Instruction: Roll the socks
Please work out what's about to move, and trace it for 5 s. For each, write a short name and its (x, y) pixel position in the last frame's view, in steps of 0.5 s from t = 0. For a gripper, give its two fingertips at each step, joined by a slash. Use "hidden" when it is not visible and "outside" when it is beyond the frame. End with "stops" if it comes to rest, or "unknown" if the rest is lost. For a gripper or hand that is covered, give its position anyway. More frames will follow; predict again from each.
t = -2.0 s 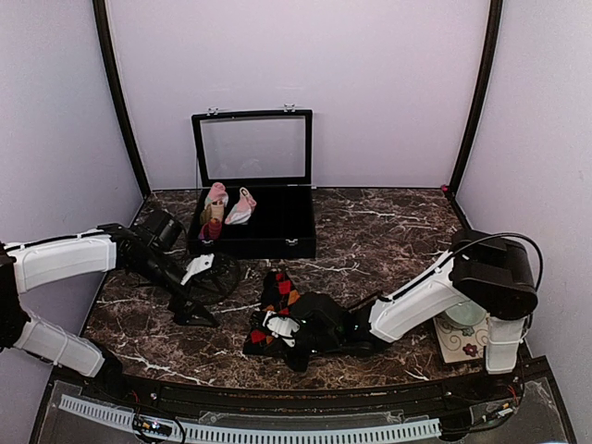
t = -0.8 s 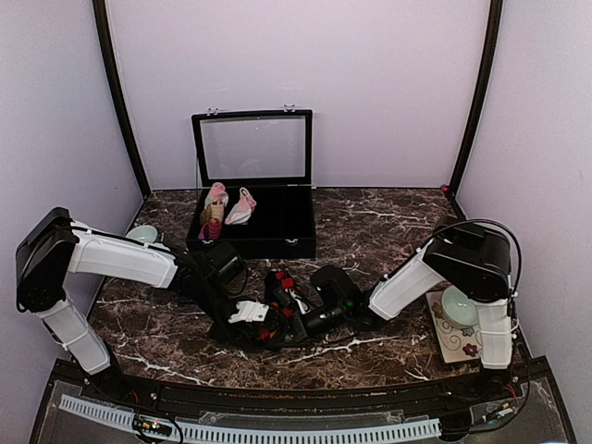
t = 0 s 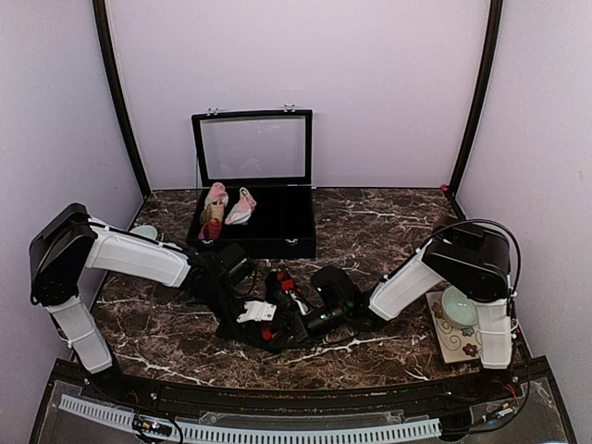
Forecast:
left gripper: (272, 350)/(275, 343) (266, 357)/(269, 353) (262, 352)/(267, 349) (274, 347)/(279, 343) (276, 346)/(281, 341) (272, 347)/(280, 340) (261, 340)/(271, 333) (253, 331)/(256, 329) (257, 345)/(266, 334) (264, 348)/(277, 332) (270, 344)/(280, 333)
right gripper: (279, 343)/(274, 297) (295, 329)/(304, 284) (315, 307)/(346, 260) (287, 351)/(288, 318) (280, 357)/(272, 329) (283, 354)/(273, 326) (289, 347)/(283, 312) (294, 335)/(292, 291) stops

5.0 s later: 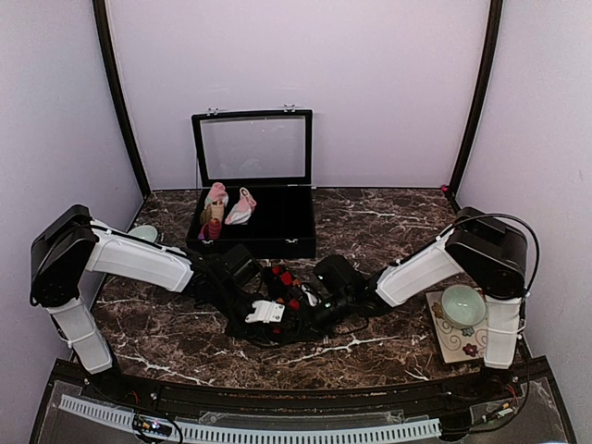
right gripper: (292, 332)/(291, 290) (294, 332)/(292, 289) (294, 333)/(292, 289) (293, 333)/(292, 291) (292, 334)/(292, 292) (292, 334)/(295, 292) (294, 325)/(303, 282) (310, 312)/(333, 263) (319, 328)/(333, 282) (284, 354)/(284, 328) (265, 357)/(264, 342)

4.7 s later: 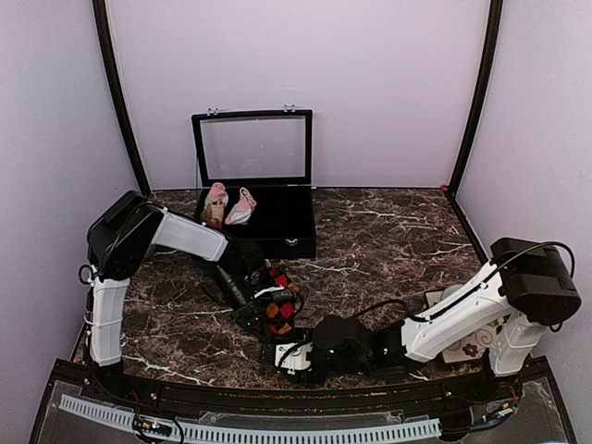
left gripper: (266, 341)/(271, 338) (265, 341)/(270, 337) (263, 340)/(269, 337) (258, 338)/(268, 333) (233, 304)/(244, 296) (229, 313)/(246, 297) (249, 355)/(274, 333) (264, 354)/(281, 337) (275, 347)/(284, 337) (275, 340)/(280, 335) (266, 337)/(271, 333)
right gripper: (265, 363)/(263, 346) (265, 354)/(264, 340) (265, 344)/(263, 331) (266, 337)/(260, 321) (273, 341)/(267, 309) (278, 343)/(273, 299) (282, 342)/(276, 296) (285, 342)/(279, 295) (287, 341)/(279, 294) (303, 338)/(303, 286) (316, 346)/(319, 296)

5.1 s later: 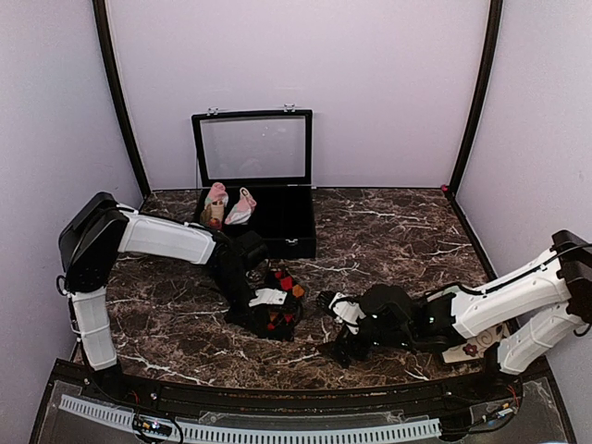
black argyle socks: (283, 304) (282, 304) (280, 304) (279, 304) (279, 304) (278, 305) (275, 305) (273, 308) (273, 317) stops
left gripper: (264, 337)/(268, 333) (263, 337)/(267, 334) (262, 338)/(267, 335) (262, 339)/(266, 335) (261, 339)/(266, 335) (260, 339)/(265, 335) (258, 341)/(265, 336) (247, 334)/(257, 327) (233, 328)/(238, 324) (241, 352)/(248, 344) (254, 356)/(267, 340)
right gripper: (318, 349)/(321, 299) (328, 328)/(341, 282) (338, 308)/(361, 265) (304, 334)/(315, 302) (264, 350)/(262, 335) (264, 341)/(261, 326) (263, 338)/(258, 320) (269, 340)/(258, 316) (269, 349)/(261, 308) (278, 347)/(269, 299) (281, 343)/(272, 297)

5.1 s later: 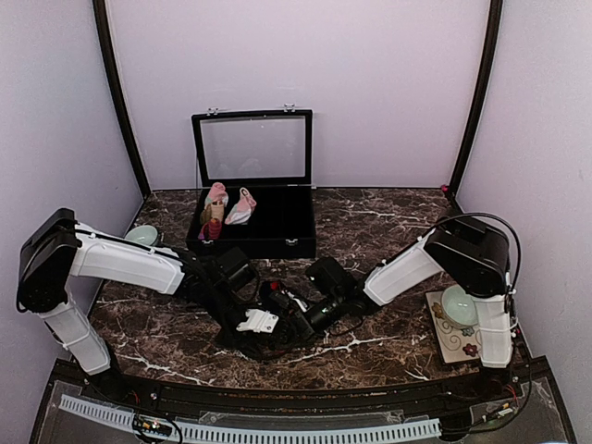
left gripper: (258, 357)/(273, 339) (260, 357)/(275, 340) (264, 354)/(276, 341) (272, 347)/(279, 340) (269, 346)/(274, 341) (264, 351)/(268, 347) (259, 352)/(264, 348) (256, 352)/(262, 348) (251, 340)/(258, 335) (239, 308)/(246, 303) (237, 318)/(244, 311)
right gripper: (282, 341)/(273, 296) (282, 341)/(273, 296) (284, 341)/(275, 296) (289, 340)/(282, 293) (315, 337)/(316, 286) (297, 353)/(291, 315) (262, 357)/(255, 337) (255, 355)/(247, 337) (259, 352)/(250, 329) (265, 352)/(256, 313) (268, 350)/(263, 300)

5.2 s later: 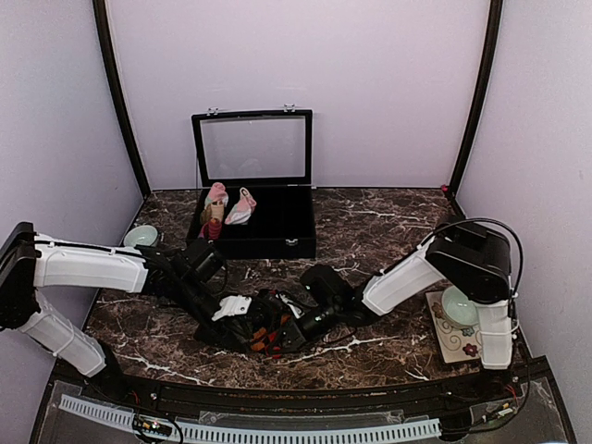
left gripper: (243, 352)/(253, 338) (251, 360)/(264, 341) (253, 355)/(266, 337) (258, 352)/(269, 338) (264, 350)/(271, 341) (267, 346)/(273, 341) (261, 345)/(268, 342) (260, 347)/(266, 343) (259, 346)/(266, 343) (256, 346)/(263, 341) (243, 333)/(250, 326)
right gripper: (273, 348)/(266, 299) (275, 346)/(268, 298) (275, 346)/(268, 298) (277, 346)/(270, 298) (289, 343)/(287, 294) (320, 337)/(332, 284) (334, 312)/(364, 268) (289, 363)/(286, 330) (270, 355)/(267, 333) (256, 349)/(253, 332) (254, 346)/(247, 325)

